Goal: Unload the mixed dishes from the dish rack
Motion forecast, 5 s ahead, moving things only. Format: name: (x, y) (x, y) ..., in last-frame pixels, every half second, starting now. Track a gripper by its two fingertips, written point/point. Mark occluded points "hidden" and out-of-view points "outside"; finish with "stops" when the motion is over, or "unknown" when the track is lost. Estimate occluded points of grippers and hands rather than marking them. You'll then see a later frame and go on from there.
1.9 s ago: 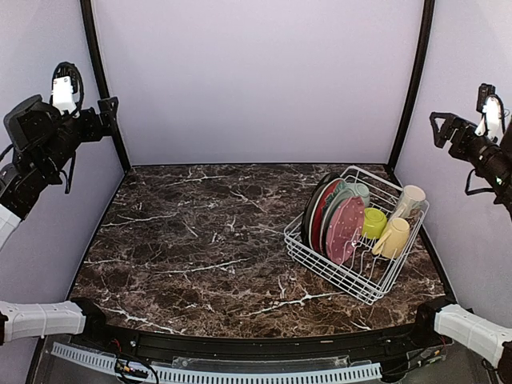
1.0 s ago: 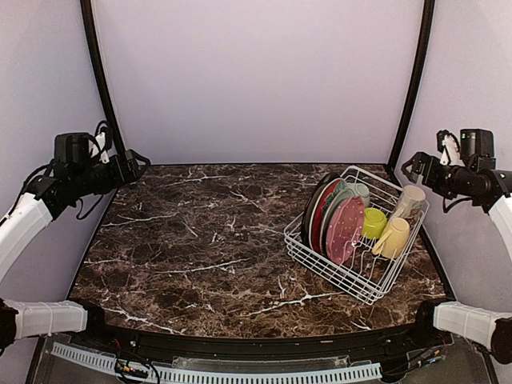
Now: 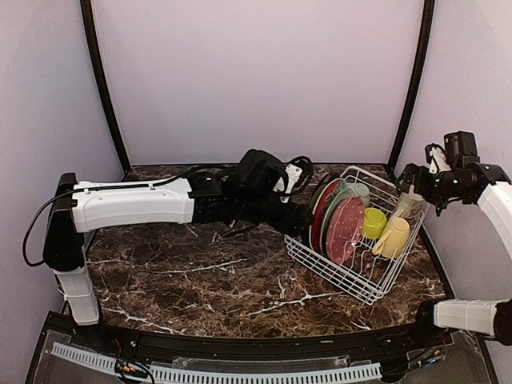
cream plate with dark striped rim: (321, 212) (321, 212) (321, 212) (321, 212) (321, 212) (320, 211) (320, 210) (320, 204) (318, 190) (298, 170) (214, 168)
robot's left gripper: (289, 206)/(311, 219) (299, 210)/(310, 216) (306, 206)/(311, 209) (310, 200)/(315, 202) (310, 196)/(313, 197) (314, 195)/(316, 197) (318, 195)/(319, 196) (319, 185)/(321, 187) (317, 173)/(319, 175) (283, 149)/(285, 150) (194, 146)/(196, 146)
robot's right gripper: (396, 183)/(422, 195) (390, 180)/(414, 190) (390, 181)/(414, 190) (390, 182)/(413, 190) (391, 182)/(414, 190) (391, 181)/(414, 190) (391, 181)/(415, 189) (391, 181)/(415, 189) (390, 181)/(414, 190) (388, 182)/(411, 191) (384, 181)/(406, 190)

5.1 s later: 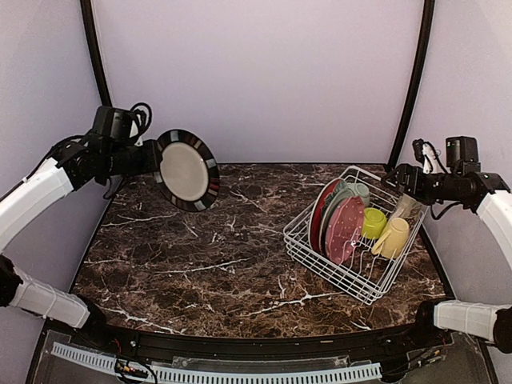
cream plate with dark striped rim: (186, 170) (160, 210) (152, 214) (149, 221) (147, 223) (147, 223) (147, 223) (147, 223) (147, 223) (147, 223) hidden
robot's left gripper: (161, 158)/(162, 157) (137, 216)/(137, 214) (130, 237)/(130, 236) (120, 235)/(121, 219) (98, 242)/(106, 213) (137, 200)/(157, 181) (244, 182)/(271, 191) (300, 195)/(324, 208) (308, 198)/(324, 205) (316, 201)/(326, 205) (318, 199)/(322, 201)

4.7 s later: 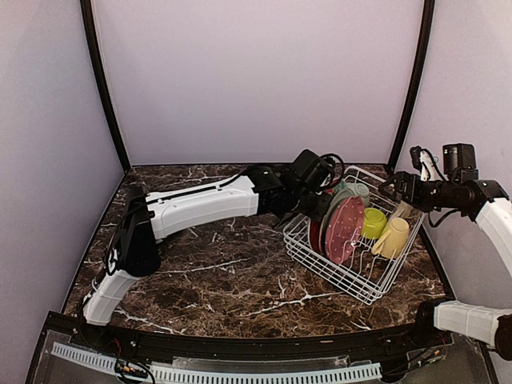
red plate with teal flower: (329, 217) (326, 216) (324, 213) (324, 208) (323, 200) (305, 185) (271, 172) (188, 181) (143, 207) (140, 216) (144, 220)
robot's left gripper: (317, 202)/(323, 205) (318, 199)/(321, 200) (323, 200)/(325, 202) (328, 197)/(330, 199) (330, 192)/(332, 194) (322, 165)/(325, 167) (256, 150)/(259, 151) (153, 175)/(154, 173) (120, 221)/(120, 219) (120, 228)/(120, 226) (124, 228)/(124, 226)

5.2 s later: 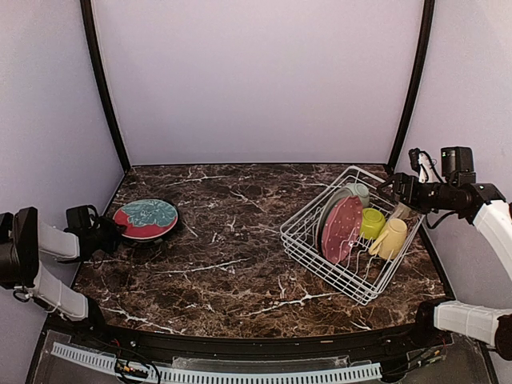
robot's left gripper: (125, 228)/(126, 226) (125, 235)/(128, 227) (120, 237)/(126, 224) (112, 238)/(123, 220) (123, 211)/(144, 196) (187, 180)/(217, 185) (273, 192)/(301, 210) (309, 196)/(332, 211) (318, 205)/(332, 214) (321, 214)/(330, 221) (323, 213)/(328, 215)

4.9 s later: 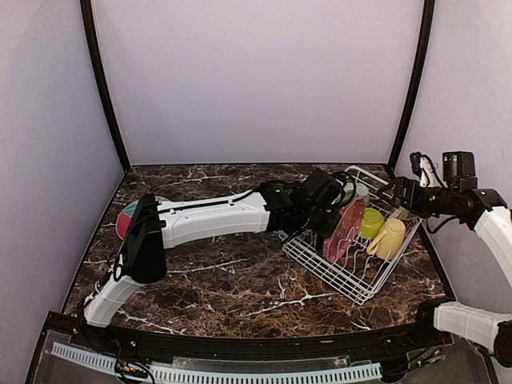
pale green flower plate: (335, 222) (333, 221) (331, 218) (330, 211) (338, 198) (331, 196) (315, 182) (257, 161) (170, 163) (136, 189) (134, 202)
robot's left gripper: (325, 215)/(331, 219) (323, 212)/(327, 215) (325, 213)/(329, 216) (324, 207)/(329, 210) (326, 185)/(331, 189) (317, 184)/(322, 188) (307, 174)/(311, 178) (258, 153)/(264, 158) (137, 159)/(142, 158) (118, 208)/(118, 204) (125, 215)/(124, 211)

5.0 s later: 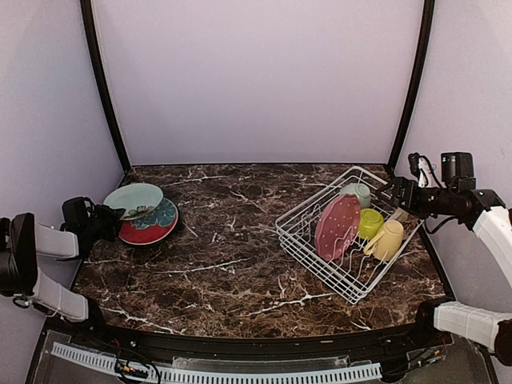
pale green flower plate: (134, 202) (137, 206) (141, 211) (140, 216) (139, 218) (139, 218) (143, 219) stops
robot's left gripper: (124, 214)/(124, 210) (129, 221)/(129, 217) (132, 218)/(132, 214) (128, 228)/(131, 217) (118, 233)/(129, 212) (115, 231)/(134, 211) (111, 231)/(133, 214) (132, 197)/(158, 186) (220, 178)/(250, 187) (300, 196)/(328, 216) (315, 210)/(336, 225)

